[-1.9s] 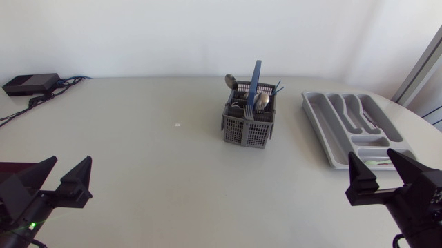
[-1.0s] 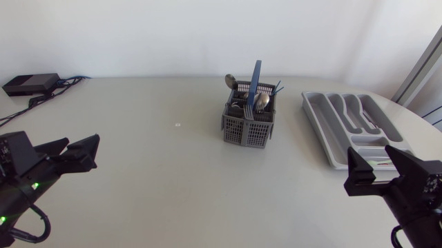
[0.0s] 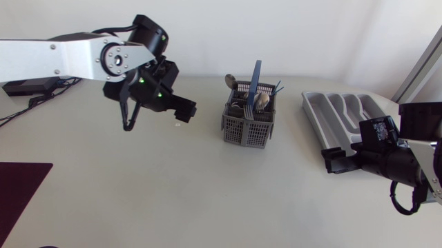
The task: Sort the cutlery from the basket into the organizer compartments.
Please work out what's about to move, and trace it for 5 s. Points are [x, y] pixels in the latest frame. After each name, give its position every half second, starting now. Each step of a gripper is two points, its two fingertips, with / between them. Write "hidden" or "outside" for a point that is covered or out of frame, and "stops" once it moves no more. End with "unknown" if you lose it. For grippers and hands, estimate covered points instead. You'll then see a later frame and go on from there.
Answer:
gray cutlery basket with blue handle: [249, 113] [249, 113] [249, 113] [248, 117] [230, 138] [218, 151] [218, 152] [218, 150] [218, 149] [215, 145] [209, 140]
metal fork: [249, 121] [249, 121] [249, 121] [243, 124] [216, 152] [200, 169] [200, 169] [196, 168] [192, 166] [183, 152] [173, 134]
metal fork: [260, 109] [260, 109] [260, 109] [256, 114] [231, 142] [216, 159] [215, 160] [211, 158] [208, 156] [199, 149] [191, 139]
blue plastic utensil: [273, 94] [273, 94] [273, 94] [273, 99] [259, 126] [249, 143] [248, 144] [248, 145] [247, 146] [241, 147] [231, 147]
robot's left gripper: [165, 113]/[190, 122] [222, 88]/[245, 97] [241, 94]/[257, 100] [247, 102]/[252, 104] [213, 130]/[218, 133] [173, 117]/[193, 129] [127, 151]/[137, 158] [162, 187]/[165, 190] [176, 168]/[178, 169] [172, 146]/[175, 147] [175, 133]/[177, 134]
robot's right gripper: [320, 154]/[351, 148] [313, 156]/[343, 149] [309, 159]/[338, 151] [306, 160]/[335, 151] [304, 160]/[334, 150] [298, 155]/[327, 144] [282, 138]/[298, 134] [272, 127]/[274, 127] [262, 133]/[263, 133] [260, 144]/[260, 144] [248, 156]/[249, 155]

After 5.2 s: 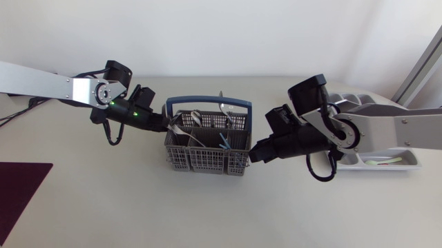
metal fork: [171, 130] [171, 130] [171, 130] [171, 130] [171, 130] [172, 130] [172, 130] [172, 129] [169, 124] [158, 104] [169, 101]
robot's left gripper: [172, 133]/[175, 134] [141, 120]/[151, 122] [145, 119]/[157, 123] [142, 115]/[154, 119] [142, 119]/[154, 123] [149, 119]/[161, 123] [154, 114]/[165, 118] [162, 118]/[165, 119] [163, 117]/[164, 117] [144, 84]/[145, 85] [151, 73]/[152, 73]
robot's right gripper: [249, 155]/[251, 154] [253, 149]/[263, 145] [258, 148]/[272, 142] [245, 164]/[247, 162] [247, 157]/[249, 157] [252, 159]/[260, 154] [256, 156]/[266, 149] [257, 163]/[268, 156] [259, 166]/[270, 158] [261, 159]/[272, 151] [248, 154]/[270, 132]

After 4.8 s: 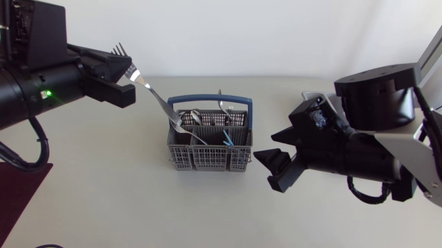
metal fork: [147, 85] [202, 124] [229, 138] [233, 141] [235, 140] [206, 182] [198, 195] [198, 195] [197, 196] [200, 201] [204, 207]
robot's left gripper: [134, 68]/[135, 68] [191, 100]/[192, 101] [219, 114]/[220, 114] [224, 117]/[225, 117] [224, 117]/[226, 117] [209, 100]/[226, 103] [165, 115]/[180, 120] [132, 139]/[147, 147] [113, 144]/[130, 153] stops
robot's right gripper: [253, 156]/[273, 139] [242, 146]/[264, 121] [226, 154]/[246, 129] [225, 142]/[239, 128] [226, 140]/[230, 135] [229, 154]/[232, 151] [223, 191]/[230, 173] [203, 212]/[202, 185] [202, 208]/[195, 185] [202, 203]/[199, 196] [204, 210]/[204, 209]

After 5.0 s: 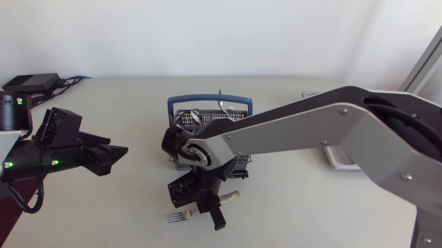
metal fork: [204, 207] [238, 201] [288, 161] [343, 125] [367, 104] [362, 105] [354, 111] [351, 114] [351, 114] [351, 114] hidden
robot's left gripper: [112, 146]/[130, 155] [124, 147]/[142, 159] [148, 124]/[165, 131] [156, 119]/[175, 124] [158, 119]/[176, 124] [157, 117]/[175, 122] [158, 115]/[176, 120] [158, 113]/[176, 118] [164, 123]/[174, 125] [170, 128]/[176, 130] [176, 123]/[177, 123]
robot's right gripper: [204, 210]/[204, 209] [230, 209]/[230, 208] [291, 155]/[292, 154] [345, 117]/[346, 116] [365, 101]/[366, 101] [360, 106]/[360, 106] [354, 115]/[359, 115] [347, 105]/[364, 103] [326, 104]/[346, 99] [315, 118]/[335, 112] [315, 122]/[335, 115]

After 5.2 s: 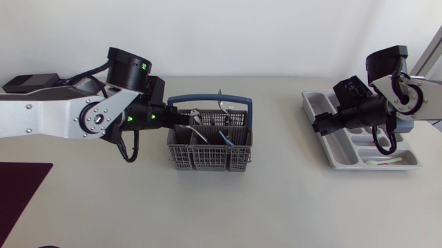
metal fork: [195, 133] [191, 131] [187, 106] [196, 102] [213, 112] [230, 123] [238, 127] [239, 137] [287, 138] [347, 120] [370, 102]
robot's left gripper: [178, 121]/[178, 122] [174, 117]/[174, 117] [167, 93]/[167, 93] [173, 75]/[173, 75] [204, 99]/[204, 99] [212, 107]/[212, 107] [212, 108]/[212, 108] [205, 104]/[219, 109] [164, 65]/[186, 69] [186, 105]/[204, 120] [195, 124]/[209, 144]
robot's right gripper: [313, 126]/[333, 120] [308, 126]/[328, 119] [278, 121]/[299, 104] [253, 128]/[273, 102] [227, 134]/[245, 108] [223, 132]/[233, 119] [226, 129]/[227, 127] [225, 136]/[225, 135] [278, 137]/[278, 136] [342, 121]/[343, 121] [362, 100]/[363, 100]

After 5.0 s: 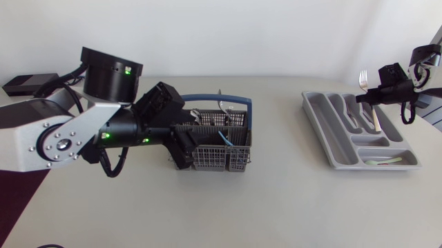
metal fork: [370, 102] [358, 107] [353, 114] hidden hidden hidden hidden hidden hidden hidden hidden
robot's left gripper: [195, 124]/[209, 144] [200, 137]/[210, 159] [203, 144]/[213, 167] [204, 153]/[213, 176] stops
robot's right gripper: [362, 100]/[363, 100] [353, 109]/[353, 109] [350, 117]/[354, 117] [340, 109]/[354, 107] [285, 136]/[297, 123] [244, 156]/[253, 140] [229, 153]/[237, 138] [224, 146]/[228, 138] [223, 139]/[224, 136] [221, 136]/[221, 136] [216, 142]/[216, 141]

